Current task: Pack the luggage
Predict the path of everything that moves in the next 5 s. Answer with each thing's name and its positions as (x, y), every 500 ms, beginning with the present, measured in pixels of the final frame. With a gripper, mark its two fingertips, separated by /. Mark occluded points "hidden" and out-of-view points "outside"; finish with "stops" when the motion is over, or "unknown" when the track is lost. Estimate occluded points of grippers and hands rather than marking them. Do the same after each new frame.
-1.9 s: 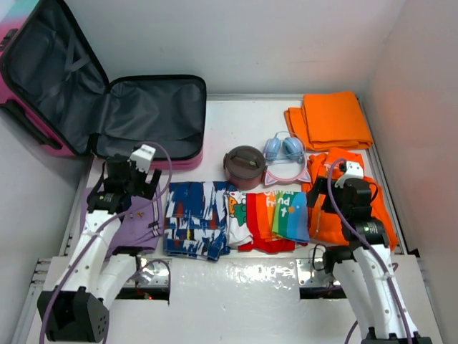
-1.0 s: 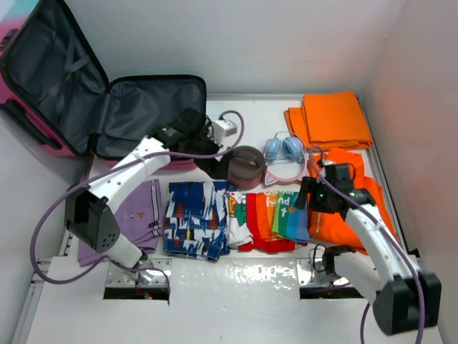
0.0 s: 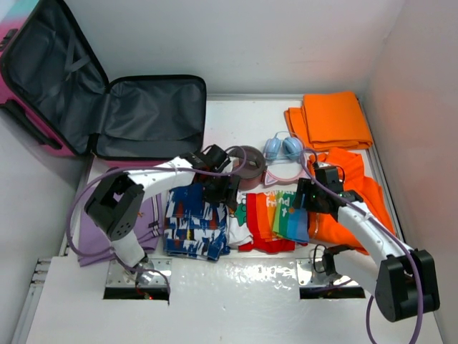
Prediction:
rainbow striped shirt: (268, 221) (268, 221) (268, 221) (264, 218) (260, 216) (254, 209) (252, 210) (250, 205) (242, 190) (182, 132) (154, 126)
robot's left gripper: (221, 206)/(234, 209) (230, 207)/(235, 208) (235, 209)/(235, 209) (232, 200)/(232, 200) (228, 200)/(228, 200) (218, 189)/(218, 189) (215, 194)/(215, 194) (214, 189)/(214, 189) (203, 173)/(203, 173) (143, 116)/(143, 116) (115, 114)/(115, 114)
robot's right gripper: (293, 204)/(309, 207) (292, 207)/(304, 210) (290, 207)/(304, 210) (287, 210)/(303, 212) (284, 208)/(290, 208) (278, 204)/(294, 203) (271, 201)/(277, 201) (277, 201)/(277, 201) (269, 180)/(269, 180) (209, 117)/(209, 117) (171, 122)/(171, 122)

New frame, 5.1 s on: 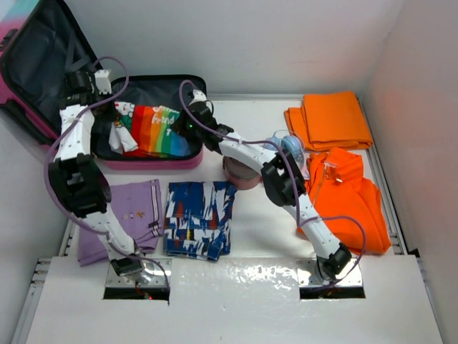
round maroon lunch box: (245, 167) (245, 167) (245, 167) (245, 167) (245, 167) (244, 167) (243, 163) (243, 139) (211, 85) (174, 79) (166, 87)
robot's left gripper: (116, 118)/(116, 118) (108, 120)/(119, 120) (102, 103)/(120, 103) (178, 89)/(189, 99) (249, 134)/(249, 153) (246, 157)/(246, 160) (245, 151)/(245, 155) (239, 123)/(241, 126) (196, 74)/(200, 75) (156, 65)/(160, 66) (167, 81)/(170, 84)
robot's right gripper: (174, 125)/(174, 125) (179, 122)/(189, 122) (182, 114)/(192, 113) (264, 122)/(282, 123) (304, 162)/(326, 162) (308, 171)/(331, 171) (310, 170)/(332, 170) (311, 167)/(333, 169) (312, 166)/(334, 168) (312, 168)/(334, 171) (313, 170)/(335, 172)

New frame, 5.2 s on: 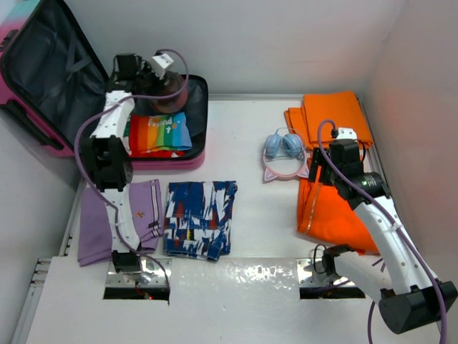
round maroon lunch box: (166, 92) (154, 95) (148, 96) (143, 97) (144, 100) (147, 103) (149, 105) stops
robot's left gripper: (159, 82)/(161, 85) (148, 85)/(150, 88) (146, 90)/(148, 93) (137, 88)/(140, 91) (139, 92)/(142, 94) (135, 88)/(147, 100) (126, 69)/(145, 84) (124, 64)/(143, 81) (166, 83)/(183, 99) (166, 105)/(183, 118) (179, 110)/(195, 123)
robot's right gripper: (314, 171)/(336, 174) (311, 173)/(333, 176) (314, 174)/(336, 177) (313, 177)/(335, 179) (314, 177)/(335, 180) (313, 177)/(335, 180) (310, 176)/(326, 178) (299, 161)/(314, 163) (300, 164)/(310, 165) (301, 163)/(307, 164) (299, 163)/(299, 164)

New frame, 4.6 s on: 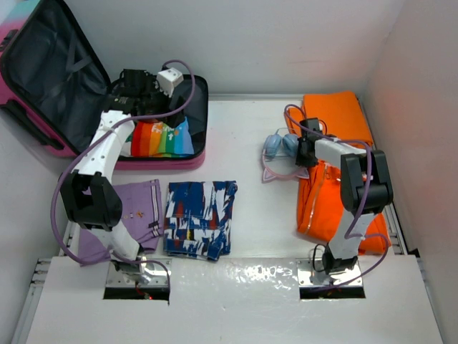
blue and pink cat-ear headphones: (284, 156) (277, 155) (266, 146) (243, 114) (209, 104) (205, 108) (202, 111) (197, 116) (186, 106) (169, 100) (145, 120)
robot's left gripper: (167, 106)/(184, 119) (180, 111)/(196, 124) (179, 114)/(195, 127) (140, 109)/(159, 114) (166, 105)/(187, 112) (170, 108)/(191, 115) (179, 117)/(184, 119) (182, 117)/(185, 117) (163, 113)/(165, 113) (154, 103)/(155, 102) (118, 129)/(119, 129)
robot's right gripper: (301, 164)/(305, 165) (296, 163)/(297, 164) (285, 155)/(286, 155) (263, 115)/(264, 115) (233, 118)/(233, 118) (228, 119)/(228, 119) (225, 119)/(225, 119) (219, 119)/(227, 122) (204, 101)/(228, 107) (215, 114)/(240, 117) (227, 128)/(252, 128)

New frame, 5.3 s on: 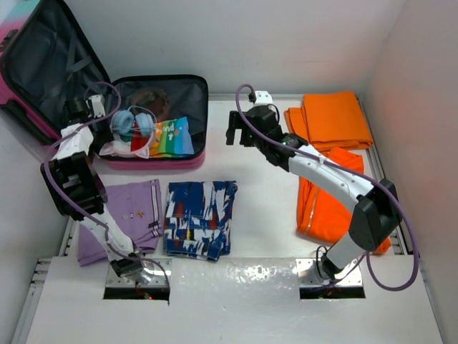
blue and pink cat-ear headphones: (130, 133) (134, 135) (138, 139) stops
blue patterned folded garment: (199, 220) (199, 220) (199, 220) (199, 220) (199, 220) (198, 220) (212, 215) (233, 209) (244, 207) (247, 208) (236, 174)
robot's left gripper: (111, 139)/(112, 138) (114, 131)/(115, 131) (122, 146)/(123, 146) (110, 137)/(127, 135) (98, 108)/(119, 106) (116, 132)/(134, 131) (145, 134)/(162, 137) (202, 180)/(214, 188) (211, 204)/(225, 208) (229, 205)/(229, 205) (224, 182)/(226, 183)
robot's right gripper: (228, 132)/(253, 132) (231, 136)/(255, 135) (233, 136)/(258, 136) (233, 137)/(258, 137) (235, 174)/(258, 171) (220, 206)/(234, 205) (227, 205)/(227, 205) (264, 194)/(265, 194) (269, 196)/(270, 196) (269, 195)/(270, 195) (261, 171)/(262, 171)

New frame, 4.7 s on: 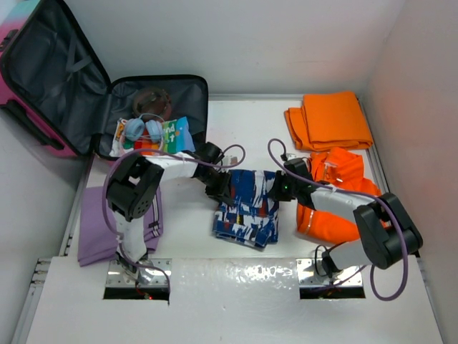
blue patterned folded garment: (248, 208) (229, 156) (173, 106) (166, 119) stops
purple folded garment: (120, 221) (120, 221) (120, 221) (120, 221) (120, 221) (120, 221) (120, 221) (119, 221) (120, 221) (133, 219) (139, 218)
robot's left gripper: (228, 204)/(230, 204) (209, 154)/(211, 155) (145, 106)/(148, 106) (142, 116)/(149, 116) (124, 101)/(148, 102) (49, 132)/(75, 127) (63, 222)/(86, 215) (78, 228)/(94, 222) (81, 226)/(97, 220) (95, 222)/(112, 217) (114, 221)/(114, 221)
robot's right gripper: (270, 195)/(271, 195) (247, 141)/(248, 141) (186, 92)/(187, 92) (184, 105)/(193, 107) (191, 99)/(213, 98) (165, 172)/(182, 165) (150, 212)/(167, 207) (140, 213)/(152, 213) (150, 215)/(150, 215) (166, 213)/(166, 213) (165, 213)/(165, 213)

